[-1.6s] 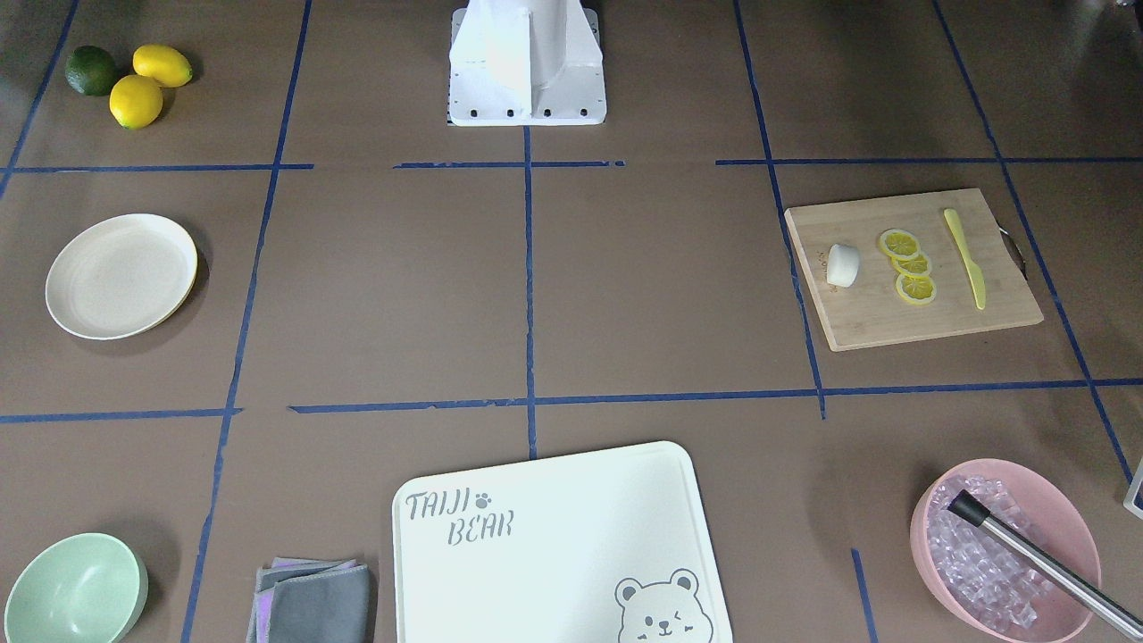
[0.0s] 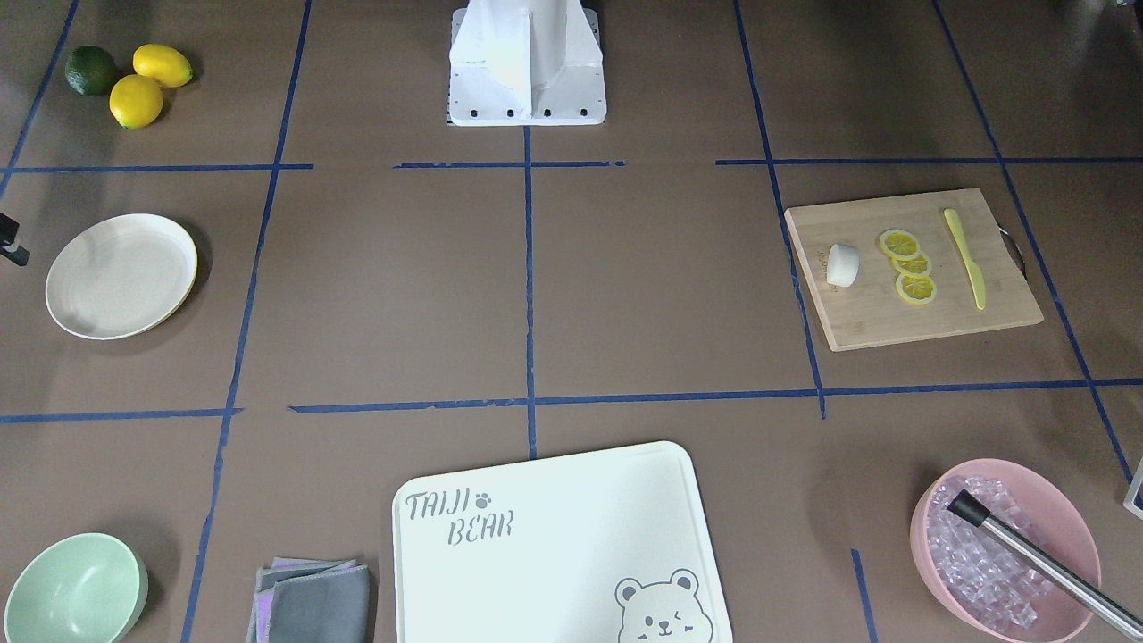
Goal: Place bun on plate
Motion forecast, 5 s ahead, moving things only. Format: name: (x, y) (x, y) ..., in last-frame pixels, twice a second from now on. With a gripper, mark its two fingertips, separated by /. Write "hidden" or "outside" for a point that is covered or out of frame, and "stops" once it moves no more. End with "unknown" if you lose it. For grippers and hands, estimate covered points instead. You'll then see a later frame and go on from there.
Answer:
cream round plate: (121, 275) (121, 275) (122, 275) (150, 281) (215, 289) (355, 301) (437, 299) (513, 296) (539, 295) stops
robot's left gripper: outside outside outside outside outside outside outside outside outside outside/(1140, 200) outside/(1140, 211)
robot's right gripper: (16, 259)/outside (66, 269)/(6, 278) (60, 276)/(31, 279) (62, 281)/(58, 282) (156, 309)/(153, 310) (334, 323)/(330, 324) (438, 303)/(435, 304) (474, 301)/(469, 302) (437, 298)/(388, 304) (247, 279)/(164, 299) outside

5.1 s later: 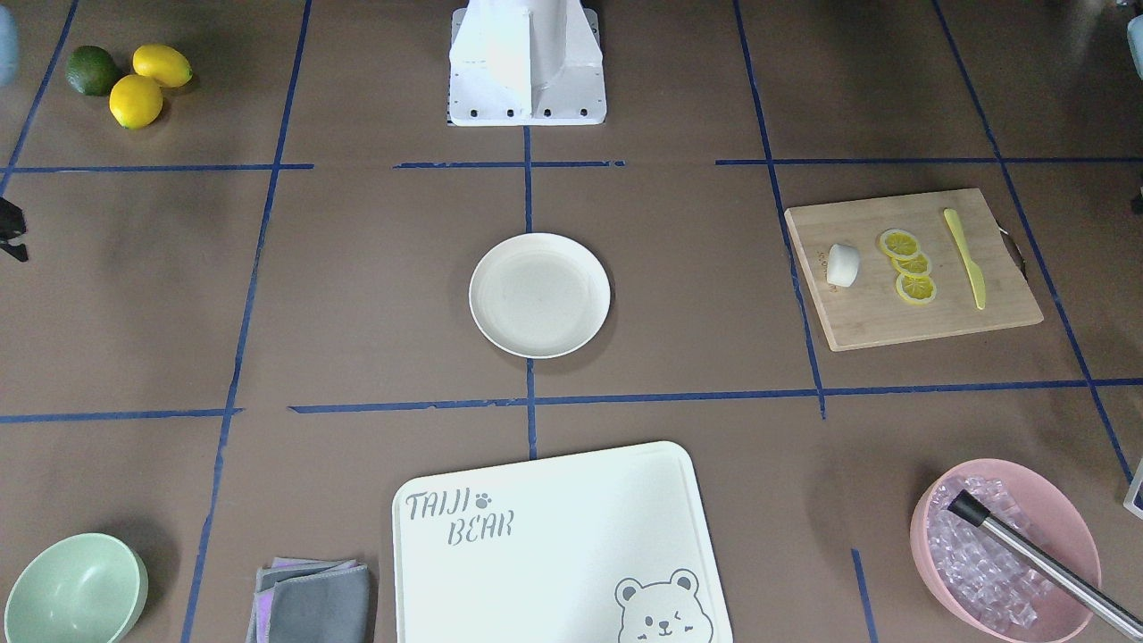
small white bun: (843, 264) (843, 264) (843, 264) (843, 264) (843, 264) (842, 265) (840, 266) (810, 270) (749, 278) (644, 282) (546, 282)
robot's left gripper: outside/(1141, 213) outside/(1141, 226) outside/(1091, 240) (982, 269)/(918, 250) (876, 262)/(816, 250) (869, 265)/(810, 254) (864, 267)/(814, 257) (843, 272)/(830, 269) (788, 284)/(774, 282) (627, 276)/(612, 276) (546, 283)/(530, 283)

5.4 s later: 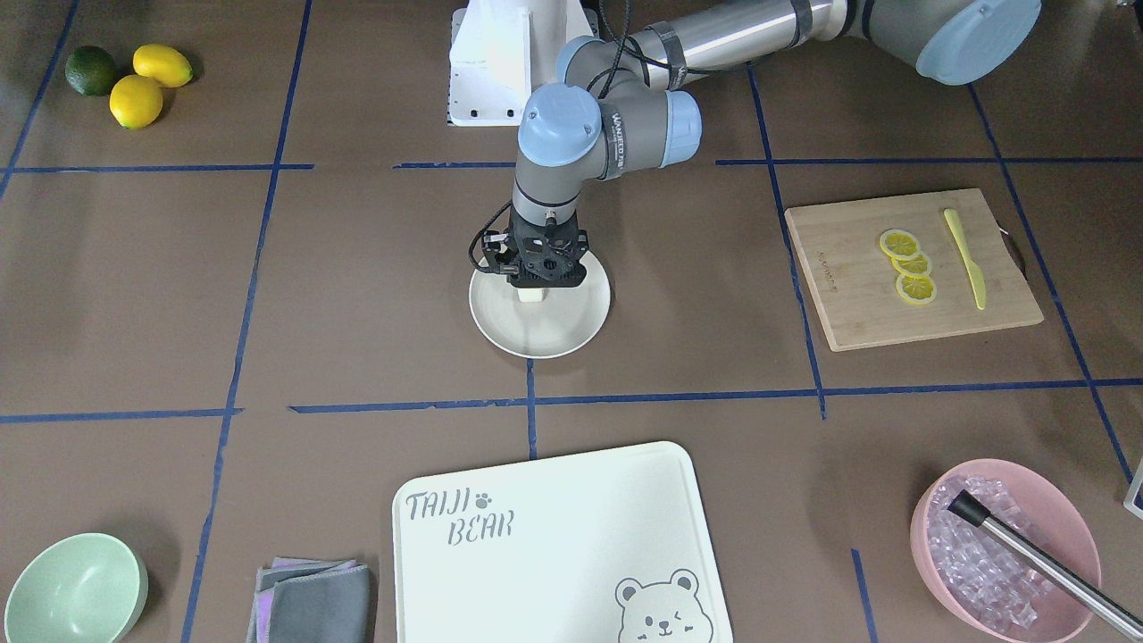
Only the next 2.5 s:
robot's left gripper: (544, 278)/(509, 279) (601, 278)/(539, 275) (824, 300)/(758, 282) (1141, 284)/(1073, 265) outside outside

